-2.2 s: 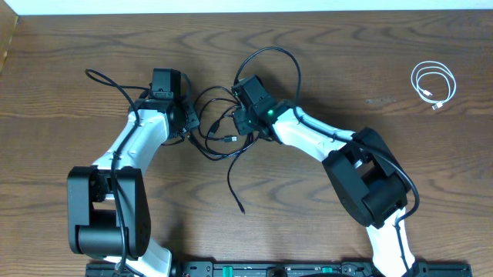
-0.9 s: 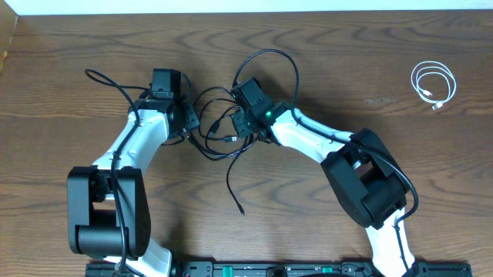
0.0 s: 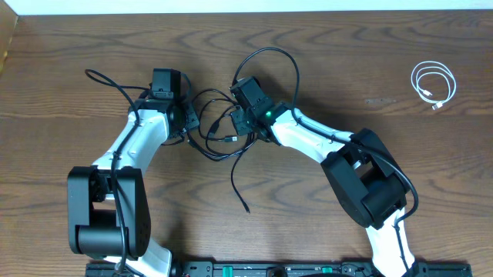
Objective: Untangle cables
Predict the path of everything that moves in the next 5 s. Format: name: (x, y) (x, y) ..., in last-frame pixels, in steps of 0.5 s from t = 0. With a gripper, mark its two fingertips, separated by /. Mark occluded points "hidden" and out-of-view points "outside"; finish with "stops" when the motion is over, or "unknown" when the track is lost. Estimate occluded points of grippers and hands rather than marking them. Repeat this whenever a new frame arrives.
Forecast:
thin black cable: (226, 137) (234, 130) stops
robot's right gripper: (241, 115)/(241, 115) (232, 80)/(232, 80) (231, 81)/(245, 74) (236, 107)/(252, 99) (242, 119)/(256, 111) (238, 122)/(248, 116) (234, 122)/(245, 116) (238, 121)/(243, 118) (234, 116)/(241, 112) (241, 114)/(242, 114) (243, 113)/(243, 113)

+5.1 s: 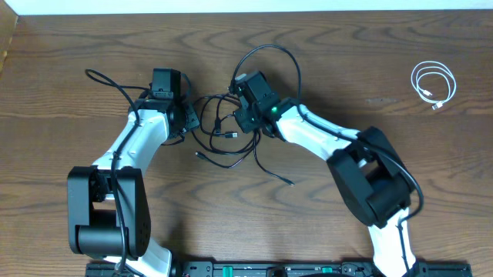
black USB cable: (225, 137) (229, 133) (235, 131) (240, 131) (242, 130) stops
thin black cable: (235, 132) (235, 117) (237, 109) (241, 104) (240, 102) (238, 103) (258, 107) (265, 111) (267, 114) stops
robot's left gripper: (179, 124)/(191, 120) (179, 124)/(191, 120) (187, 122)/(199, 118) (210, 117)/(225, 115) (208, 116)/(224, 114) (213, 115)/(218, 115) (215, 115)/(216, 115) (219, 116)/(220, 116) (224, 116)/(225, 116) (224, 114)/(225, 114) (216, 114)/(217, 114)
robot's right gripper: (242, 110)/(242, 110) (238, 85)/(238, 85) (239, 72)/(239, 72) (242, 74)/(242, 74) (240, 69)/(240, 69) (233, 77)/(233, 77) (281, 71)/(281, 71) (318, 76)/(318, 76) (306, 98)/(325, 91) (254, 109)/(274, 97) (232, 129)/(247, 117)

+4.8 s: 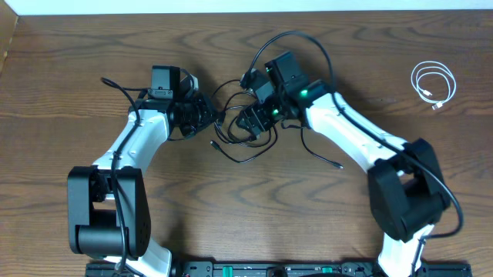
thin black cable: (267, 117) (260, 115) (257, 114) (256, 112) (256, 112) (257, 114) (253, 112) (252, 111) stops
robot's left gripper: (218, 114)/(219, 114) (215, 114)/(216, 113) (215, 112)/(216, 111) (203, 119)/(217, 107) (194, 122)/(210, 109) (187, 124)/(208, 108) (184, 126)/(206, 110) (176, 129)/(198, 110) stops
robot's right gripper: (237, 124)/(255, 110) (215, 138)/(229, 124) (217, 134)/(220, 130) (215, 127)/(215, 127) (214, 115)/(214, 115) (220, 112)/(220, 111) (219, 127)/(225, 122) (218, 131)/(228, 122) (218, 140)/(231, 128) (216, 143)/(235, 124) (214, 144)/(237, 122)

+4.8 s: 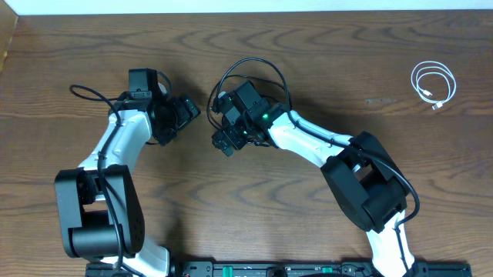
black USB cable: (248, 120) (248, 120) (248, 120) (248, 120) (250, 119) (254, 116) (251, 118) (240, 123) stops
thin black cable: (250, 109) (250, 109) (250, 109) (250, 109) (255, 105) (261, 103) (259, 102) (248, 106) stops
robot's right gripper: (214, 144)/(237, 122) (215, 145)/(238, 124) (215, 145)/(237, 124) (216, 144)/(236, 125) (226, 131)/(226, 131) (220, 122)/(220, 122) (232, 118)/(232, 118) (198, 125)/(203, 122) (231, 128)/(241, 125) (247, 111)/(256, 108) (259, 120)/(259, 120)

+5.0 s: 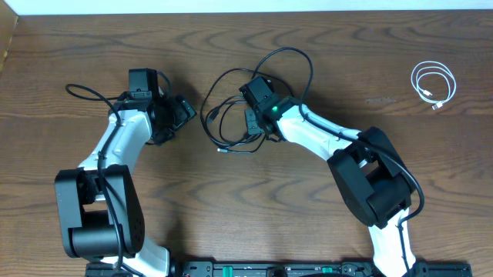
black USB cable: (236, 124) (227, 127) (218, 131) (213, 136) (213, 136) (213, 136) (213, 136) (213, 136) (212, 134) stops
thin black cable: (246, 108) (240, 112) (234, 116) (229, 122) (229, 122) (229, 122) (229, 122) (229, 122) (229, 120) stops
robot's left gripper: (170, 129)/(192, 111) (173, 127)/(189, 114) (173, 127)/(189, 114) (172, 126)/(189, 114) (186, 121)/(196, 116) (191, 122)/(202, 119) (186, 122)/(199, 119) (186, 122)/(197, 119) (188, 125)/(198, 123) (192, 121)/(193, 121) (198, 119)/(199, 118)
robot's right gripper: (259, 120)/(259, 120) (244, 118)/(244, 118) (230, 116)/(230, 116) (224, 120)/(224, 120) (227, 119)/(227, 119) (228, 117)/(228, 117) (228, 117)/(228, 117) (228, 117)/(228, 117) (228, 117)/(228, 117) (228, 116)/(228, 116) (223, 117)/(231, 113)

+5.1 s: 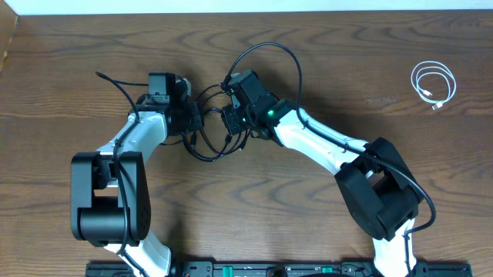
black USB cable: (213, 131) (213, 131) (213, 131) (211, 128) (199, 121) (188, 121) (192, 122) stops
thin black cable: (232, 118) (234, 117) (236, 118) (238, 116) (249, 107) (261, 106) stops
robot's left gripper: (199, 118)/(200, 118) (200, 118)/(201, 117) (200, 117)/(201, 117) (199, 117)/(200, 117) (159, 120)/(160, 120) (149, 124)/(150, 123) (153, 121)/(154, 120) (170, 116)/(171, 115) (169, 116)/(170, 115) (158, 120)/(160, 119) (142, 127)/(166, 114)
robot's right gripper: (223, 118)/(233, 114) (231, 120)/(244, 116) (232, 127)/(240, 124) (233, 116)/(233, 116) (273, 100)/(273, 100) (313, 87)/(313, 87) (275, 86)/(275, 86) (247, 96)/(247, 96) (267, 98)/(267, 98) (271, 96)/(272, 96) (245, 110)/(267, 101)

